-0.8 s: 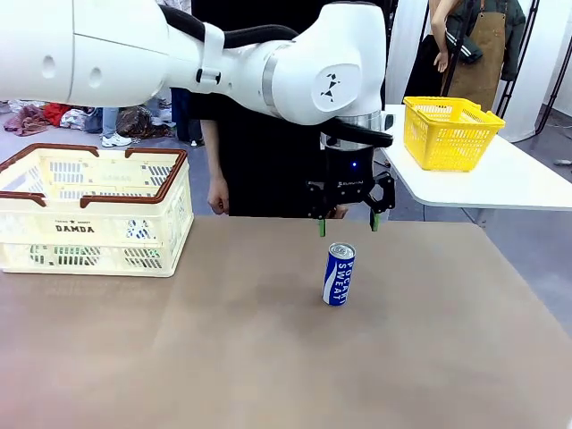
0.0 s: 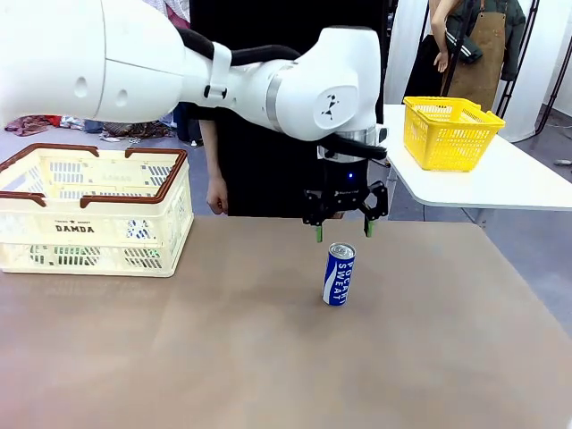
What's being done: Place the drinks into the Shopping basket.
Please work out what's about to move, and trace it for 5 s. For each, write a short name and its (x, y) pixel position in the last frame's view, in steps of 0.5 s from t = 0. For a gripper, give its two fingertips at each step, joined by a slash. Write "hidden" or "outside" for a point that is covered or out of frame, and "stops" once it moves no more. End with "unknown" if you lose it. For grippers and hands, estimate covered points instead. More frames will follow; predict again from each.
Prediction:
blue Pocari Sweat can: (339, 274) (339, 274) (339, 274) (339, 273) (324, 262) (289, 236) (279, 234) (247, 197) (195, 133) (84, 108) (73, 139)
robot's left gripper: (368, 236)/(322, 239) (359, 255)/(316, 258) (360, 269)/(318, 272) (353, 267)/(327, 269) (353, 267)/(327, 268) (315, 231)/(283, 229) (289, 231)/(255, 229) (296, 232)/(263, 229) (227, 133)/(196, 134) (89, 91)/(56, 95) (62, 120)/(31, 129)

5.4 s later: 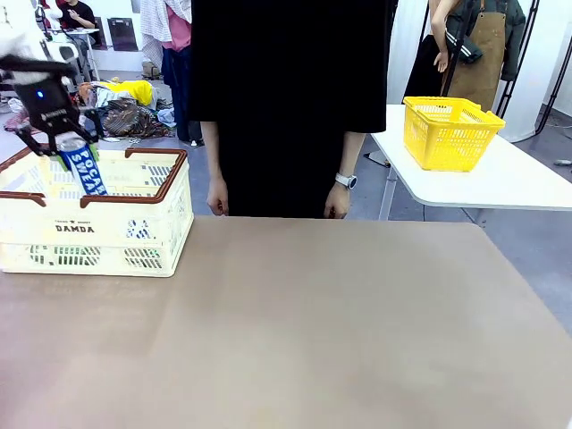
blue Pocari Sweat can: (87, 173) (96, 189) (99, 191) (105, 190) (101, 204) hidden hidden hidden hidden hidden hidden
robot's left gripper: (95, 160)/(68, 168) (107, 178)/(82, 187) (108, 180)/(83, 189) (116, 178)/(92, 185) (110, 196)/(85, 199) (111, 201)/(86, 204) (117, 199)/(78, 203) (118, 166)/(78, 174) (89, 70)/(72, 112) (6, 138)/(24, 186) (10, 139)/(29, 186)

